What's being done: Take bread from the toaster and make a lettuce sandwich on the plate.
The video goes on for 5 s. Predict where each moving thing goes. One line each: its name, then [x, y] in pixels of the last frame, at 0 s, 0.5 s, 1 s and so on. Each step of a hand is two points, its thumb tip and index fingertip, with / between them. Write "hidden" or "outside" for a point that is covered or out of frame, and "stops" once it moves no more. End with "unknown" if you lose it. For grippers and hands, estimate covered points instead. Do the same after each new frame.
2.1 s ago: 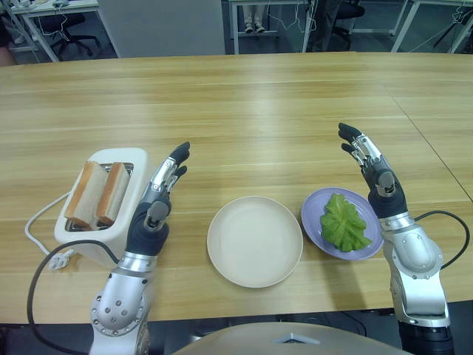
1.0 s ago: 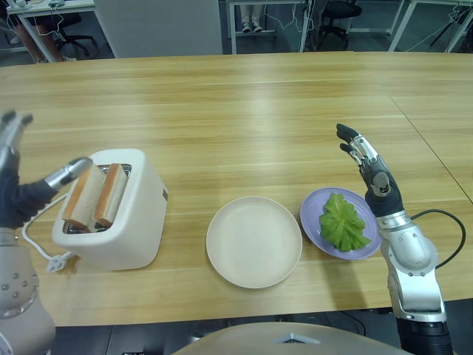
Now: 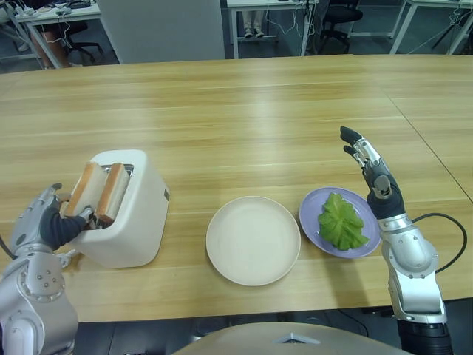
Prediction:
white bread slice: [86, 196] [84, 186] [59, 149] [143, 94] [248, 200] [246, 248] [250, 256] stops
white bread slice: [112, 194] [112, 194] [112, 194] [112, 194] [112, 194] [112, 194] [112, 194] [112, 194] [112, 194] [111, 193] [103, 177]
green lettuce leaf: [344, 223] [344, 223] [344, 223] [344, 223] [344, 223] [344, 225] [327, 196] [285, 214] [252, 242] [246, 247] [247, 245]
beige plate: [255, 242] [255, 242] [255, 242] [255, 242] [255, 242] [255, 242] [251, 252] stops
left robot hand: [91, 210]/[70, 197] [81, 193]/[62, 186] [39, 138]/[21, 146] [111, 77]/[90, 89] [236, 180]/[220, 177] [239, 229]/[226, 221] [255, 221]/[234, 212] [248, 203]/[226, 160] [136, 171]/[79, 123] [133, 199]/[93, 178] [107, 178]/[86, 164]
right robot hand: [384, 190]/[344, 148] [384, 190]/[344, 147] [344, 210]/[339, 157] [357, 227]/[353, 190] [354, 225]/[349, 207] [356, 226]/[350, 213] [347, 192]/[342, 180] [303, 203]/[297, 191] [265, 232]/[257, 218] [258, 246]/[246, 221] [273, 254]/[247, 202]

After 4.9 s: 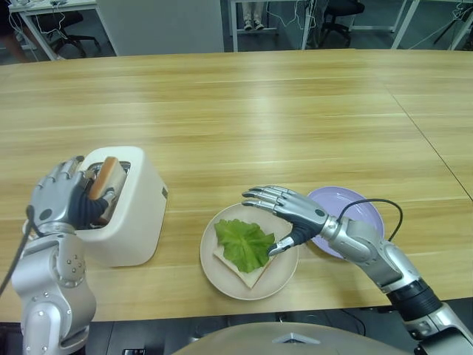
white bread slice: [250, 256] [250, 256] [250, 256] [250, 256] [251, 258] [253, 243] [254, 224] [254, 224] [254, 224] [248, 207] [248, 189]
white bread slice: [107, 189] [88, 127] [209, 193] [250, 235] [253, 246] [252, 234] [251, 216] [253, 213] [253, 213] [247, 198] [247, 180]
green lettuce leaf: [247, 245] [247, 245] [247, 245] [249, 246] [250, 249] [250, 234] [249, 215] [249, 215] [249, 215] [244, 201] [245, 183]
beige plate: [251, 252] [251, 252] [251, 252] [251, 252] [253, 253] [253, 239] [253, 221] [253, 221] [253, 221] [247, 204] [247, 186]
left robot hand: [112, 192]/[93, 175] [86, 124]/[60, 119] [205, 181]/[185, 175] [249, 218]/[234, 212] [247, 231]/[236, 223] [235, 207]/[218, 177] [222, 175]/[196, 119] [207, 217]/[211, 203] [228, 294]/[238, 274] [233, 260]/[239, 248] [219, 215]/[217, 205]
right robot hand: [268, 253]/[242, 203] [292, 258]/[263, 197] [311, 296]/[270, 214] [303, 318]/[260, 246] [282, 313]/[251, 259] [273, 294]/[250, 248] [267, 271]/[251, 232] [282, 231]/[273, 224] [287, 305]/[279, 300] [268, 262]/[261, 255] [303, 203]/[297, 201]

